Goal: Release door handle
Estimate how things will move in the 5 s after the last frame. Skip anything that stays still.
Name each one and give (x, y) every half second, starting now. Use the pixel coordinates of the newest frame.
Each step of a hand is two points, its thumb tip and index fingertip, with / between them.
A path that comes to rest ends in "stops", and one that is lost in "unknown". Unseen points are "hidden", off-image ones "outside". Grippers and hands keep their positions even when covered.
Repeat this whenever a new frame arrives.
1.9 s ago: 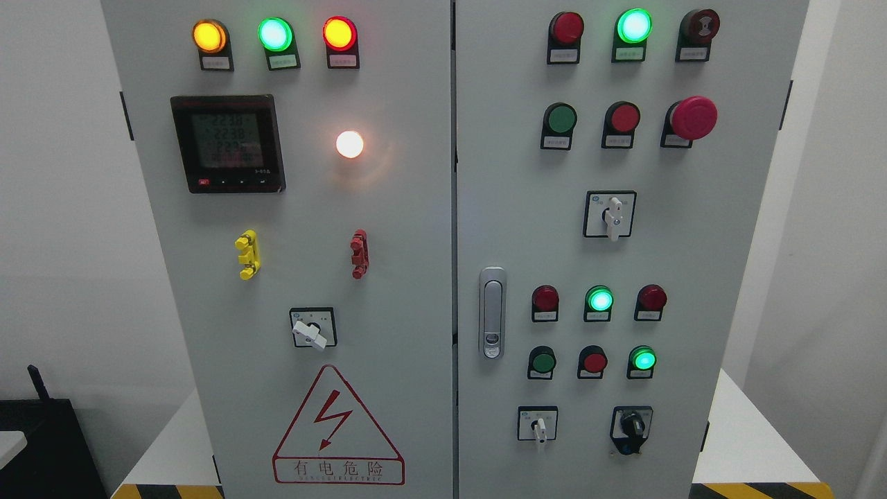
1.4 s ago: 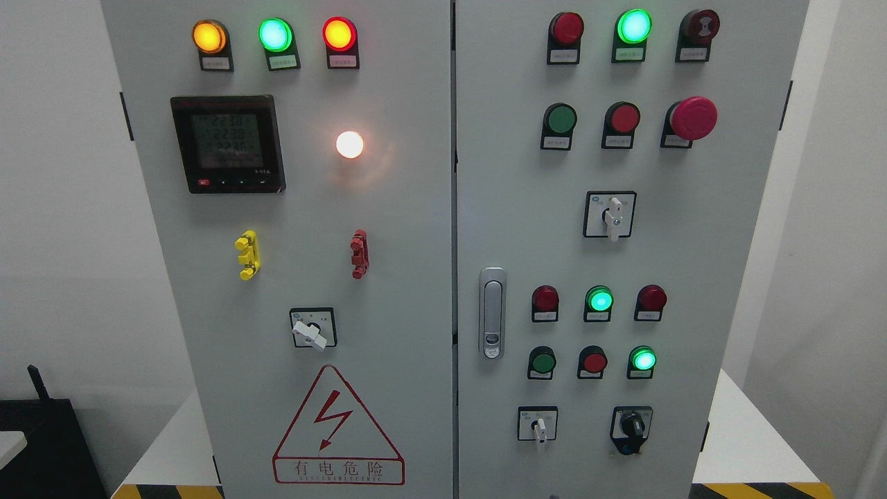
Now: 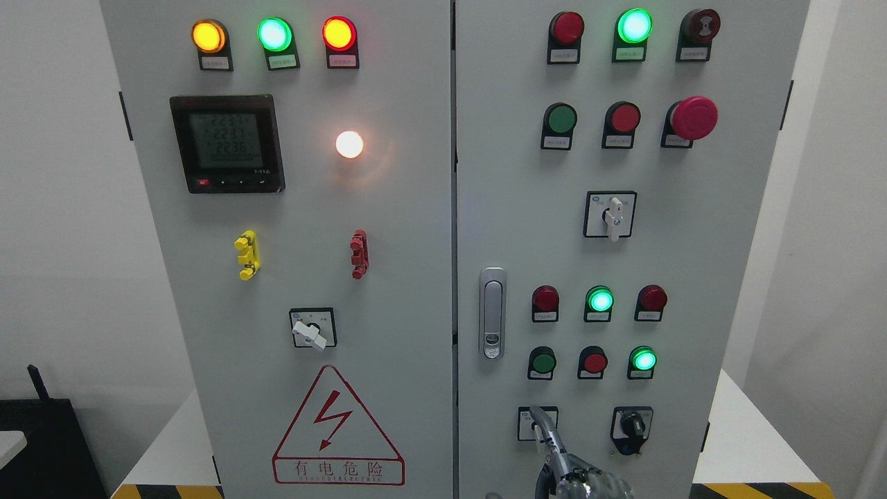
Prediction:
robot hand: (493, 495)/(534, 409) (487, 471)/(523, 388) (482, 455)/(515, 375) (481, 444)/(511, 367) (480, 434)/(507, 359) (477, 427)/(503, 352) (474, 426)/(500, 349) stops

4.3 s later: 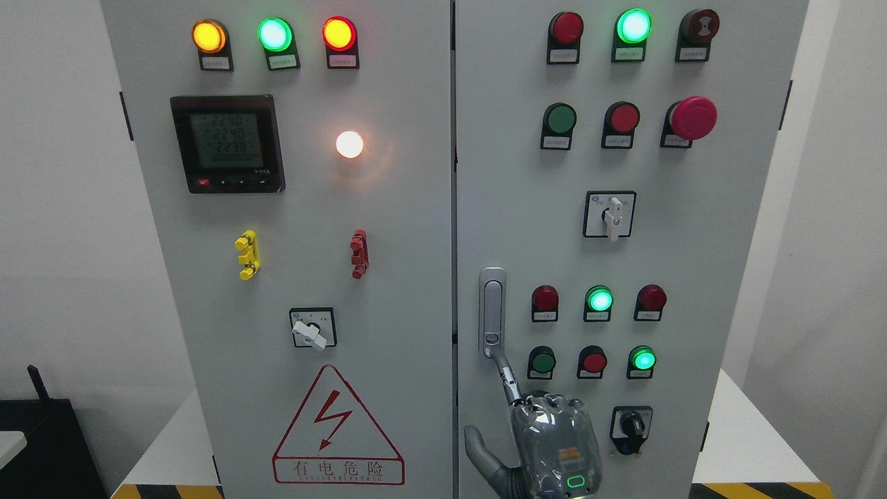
robot hand: (470, 428)/(495, 349) (469, 428)/(495, 349) (468, 427)/(495, 348) (468, 428)/(495, 349) (471, 435)/(497, 361) (474, 434)/(497, 389) (476, 414)/(506, 402) (480, 398)/(516, 406) (484, 382)/(524, 407) (486, 366)/(527, 390) (485, 355)/(529, 378)

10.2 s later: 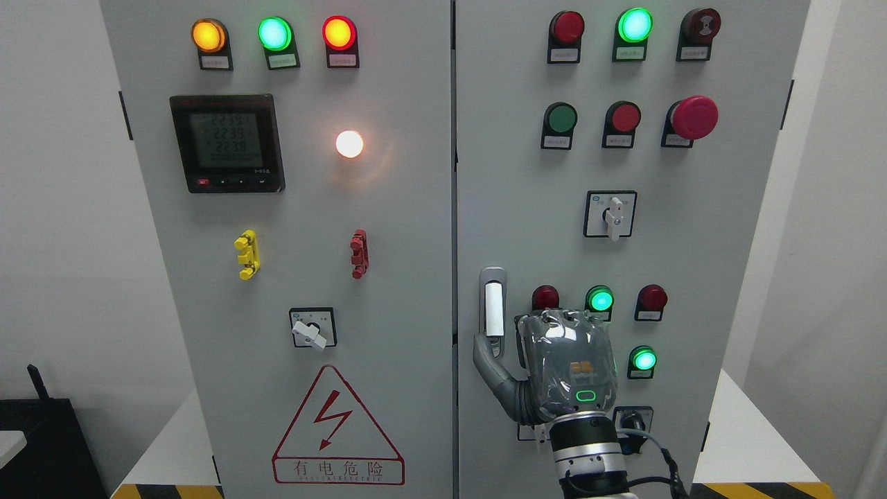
robot hand: (480, 335)/(523, 362) (482, 334)/(525, 361) (484, 333)/(528, 361) (486, 331)/(531, 360) (491, 331)/(535, 359) (496, 330)/(540, 358) (501, 330)/(544, 357) (506, 330)/(549, 356) (511, 330)/(554, 354) (516, 329)/(558, 352) (519, 326)/(561, 349)

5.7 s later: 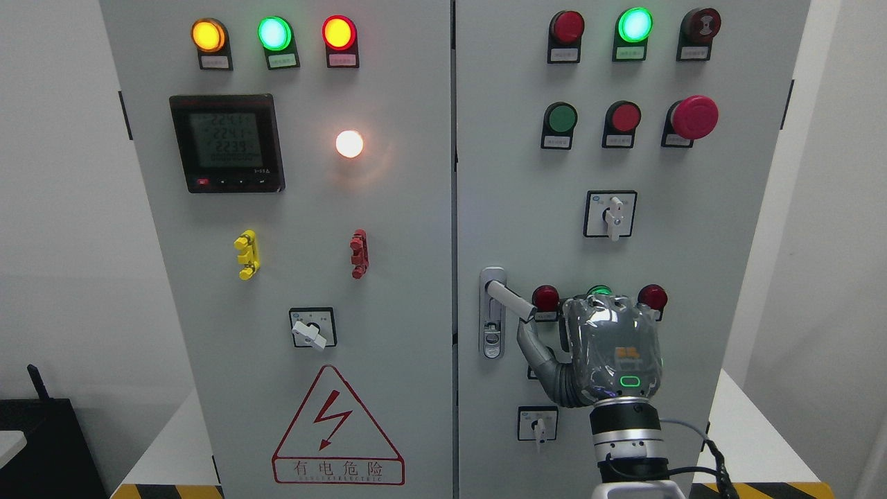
robot hand: (524, 322)/(565, 345) (524, 316)/(565, 341) (525, 313)/(567, 338) (525, 310)/(567, 337) (525, 312)/(566, 338) (524, 313)/(565, 340) (523, 331)/(560, 349) (524, 351)/(556, 357) (536, 370)/(566, 347) (556, 389)/(585, 324) (571, 403)/(600, 313)

